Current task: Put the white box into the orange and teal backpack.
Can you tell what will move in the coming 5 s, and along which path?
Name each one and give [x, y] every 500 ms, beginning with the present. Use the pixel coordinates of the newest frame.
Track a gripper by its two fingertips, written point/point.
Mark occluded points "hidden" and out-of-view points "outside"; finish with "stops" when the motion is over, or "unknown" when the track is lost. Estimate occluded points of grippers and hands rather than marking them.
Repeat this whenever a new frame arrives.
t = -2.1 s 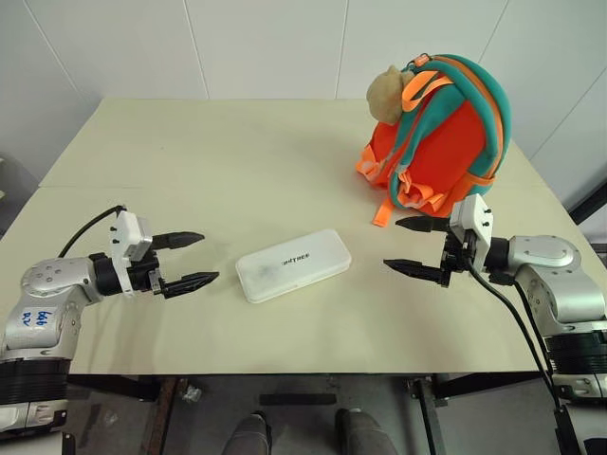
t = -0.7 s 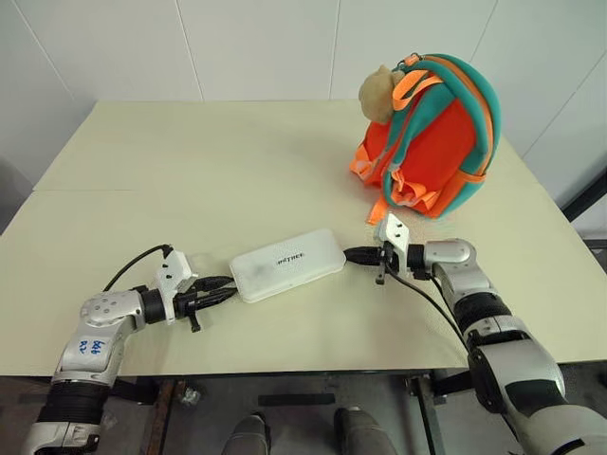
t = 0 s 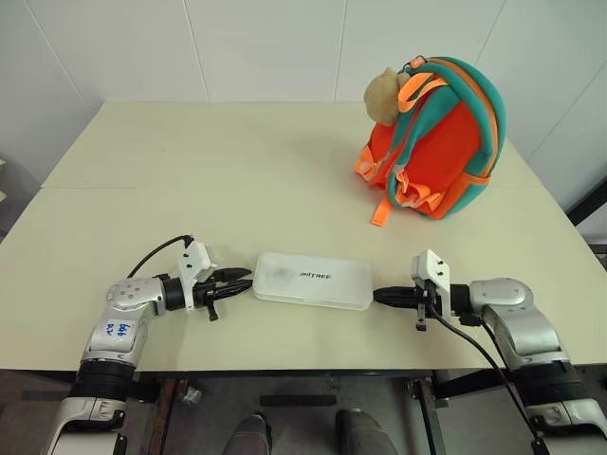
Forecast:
white plastic box: [313, 281] [320, 282] [320, 282] [320, 282] [315, 280] [312, 280] [317, 282] [301, 272] [269, 256] [250, 248] [233, 239]
orange and teal backpack: [435, 139] [435, 139] [435, 139] [435, 139] [440, 141] [441, 144] [441, 145] [442, 142] [442, 136] [418, 136] [387, 139]
beige plush zipper charm: [387, 97] [387, 97] [387, 97] [387, 97] [392, 98] [392, 102] [392, 103] [392, 99] [391, 93] [361, 96] [320, 105]
left gripper: [252, 271]/[254, 282] [258, 281]/[260, 292] [242, 279]/[251, 300] [250, 275]/[252, 289] [275, 271]/[269, 277] [285, 269]/[279, 275] [289, 274]/[283, 279] [273, 270]/[267, 275] [243, 258]/[239, 263] [225, 252]/[223, 258] [211, 246]/[209, 251]
right gripper: [374, 292]/[373, 298] [379, 286]/[379, 292] [394, 269]/[390, 293] [394, 269]/[390, 303] [376, 277]/[374, 312] [369, 281]/[368, 318] [374, 282]/[371, 322] [390, 233]/[378, 267] [410, 151]/[388, 175] [375, 134]/[360, 147] [330, 139]/[325, 136]

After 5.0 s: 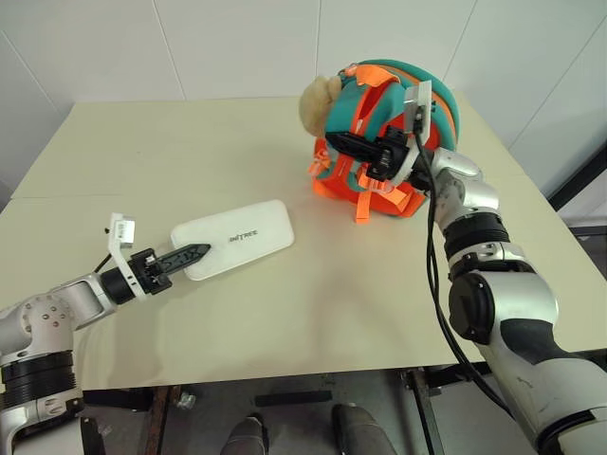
white plastic box: [233, 239] [202, 252] [197, 236] [207, 196] [256, 216] [307, 204] [296, 191] [280, 200] [321, 196] hidden hidden
orange and teal backpack: [387, 139] [354, 182] [355, 209] [364, 211] [375, 211] [399, 211] [400, 211] [391, 216] [384, 216] [381, 217] [379, 223]
beige plush zipper charm: [320, 105] [302, 171] [296, 208] [307, 215] [314, 211] [323, 195] [319, 194] [314, 210] [307, 206] [300, 203] [296, 213]
left gripper: [211, 246]/[209, 251] [180, 261]/[179, 265] [172, 250]/[173, 249] [172, 215]/[177, 218] [213, 217]/[220, 235] [259, 200]/[265, 220] [250, 192]/[257, 208] [236, 200]/[243, 217] [280, 185]/[286, 204] [313, 180]/[314, 200] [320, 196]/[317, 216]
right gripper: [330, 139]/[325, 136] [341, 198]/[337, 195] [341, 254]/[336, 257] [353, 259]/[349, 262] [351, 255]/[347, 258] [349, 252]/[345, 255] [349, 257]/[344, 261] [350, 265]/[346, 268] [350, 270]/[347, 272] [349, 273]/[345, 276] [347, 276]/[343, 279]

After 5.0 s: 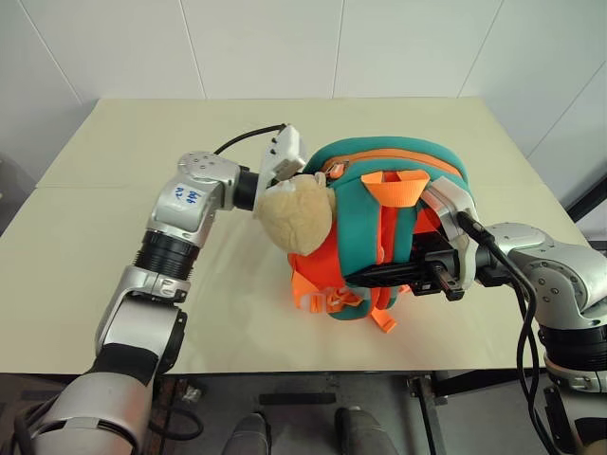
orange and teal backpack: [379, 223] [373, 218] [370, 217] [367, 220] [363, 224] [367, 224] [368, 224] [367, 224] [363, 224] stops
beige plush zipper charm: [296, 213] [284, 197] [287, 177] [279, 190] [249, 226] [255, 224] [257, 225] [252, 224] [236, 220] [220, 216] [241, 250]
left gripper: [320, 196]/[317, 216] [281, 191]/[274, 240] [284, 157]/[285, 211] [270, 191]/[275, 219] [249, 230]/[250, 246] [255, 264]/[258, 278] [243, 235]/[250, 262] [234, 217]/[244, 252] [231, 215]/[238, 246] [228, 212]/[232, 239] [246, 245]/[251, 268]
right gripper: [347, 276]/[343, 279] [344, 268]/[340, 271] [341, 267]/[338, 270] [340, 268]/[337, 271] [339, 274]/[335, 277] [338, 274]/[334, 277] [339, 275]/[335, 277] [339, 275]/[335, 278] [338, 275]/[334, 278] stops

